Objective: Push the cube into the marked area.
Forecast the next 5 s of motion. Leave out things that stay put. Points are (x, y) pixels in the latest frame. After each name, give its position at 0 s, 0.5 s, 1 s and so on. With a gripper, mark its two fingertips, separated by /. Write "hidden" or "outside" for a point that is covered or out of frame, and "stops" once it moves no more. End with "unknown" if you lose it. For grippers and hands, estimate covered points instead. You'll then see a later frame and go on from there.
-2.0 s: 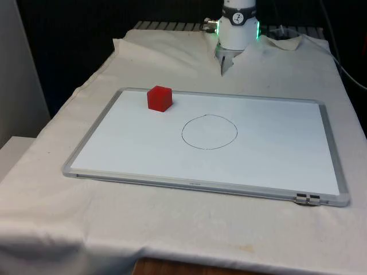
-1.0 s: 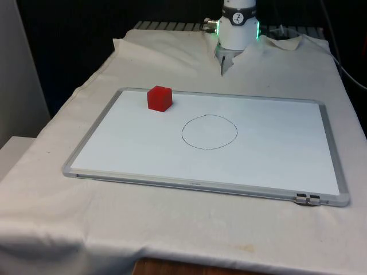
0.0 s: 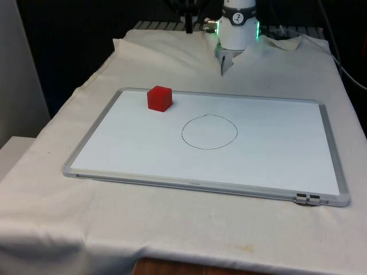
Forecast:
red cube: (160, 99) (160, 99) (160, 99) (160, 99) (160, 99) (160, 99) (161, 99) (164, 100) (167, 103) (167, 105) (170, 108)
robot gripper: (188, 33)/(191, 33) (169, 44)/(171, 44) (152, 50)/(156, 50) (145, 65)/(148, 65) (142, 78)/(145, 78) (145, 87)/(148, 87) (152, 89)/(155, 89) (160, 92)/(163, 93) (164, 97)/(167, 97) stops

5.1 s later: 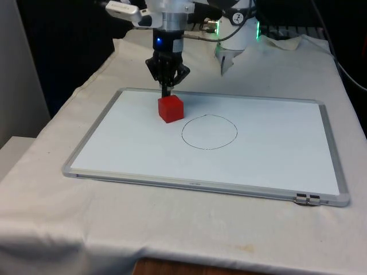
red cube: (171, 109) (176, 114) (175, 117) (174, 120) (172, 122) (171, 123) (176, 123) (181, 125) (186, 130) (192, 131) (201, 131)
robot gripper: (164, 98)/(167, 99) (177, 105)/(180, 105) (169, 113)/(173, 113) (158, 119)/(161, 120) (151, 125)/(154, 125) (152, 121)/(155, 121) (161, 116)/(165, 117) (167, 121)/(171, 121) (168, 129)/(172, 130) (173, 131)/(177, 132) (183, 131)/(187, 131)

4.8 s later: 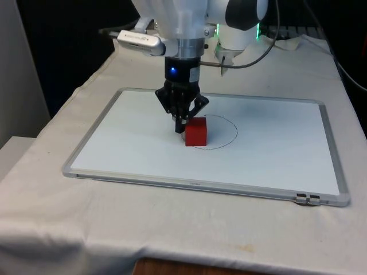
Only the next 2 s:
red cube: (196, 132) (208, 131) (212, 131) stops
robot gripper: (178, 132)/(182, 132) (190, 130)/(194, 130) (189, 124)/(193, 124) (187, 112)/(191, 112) (180, 91)/(184, 91)

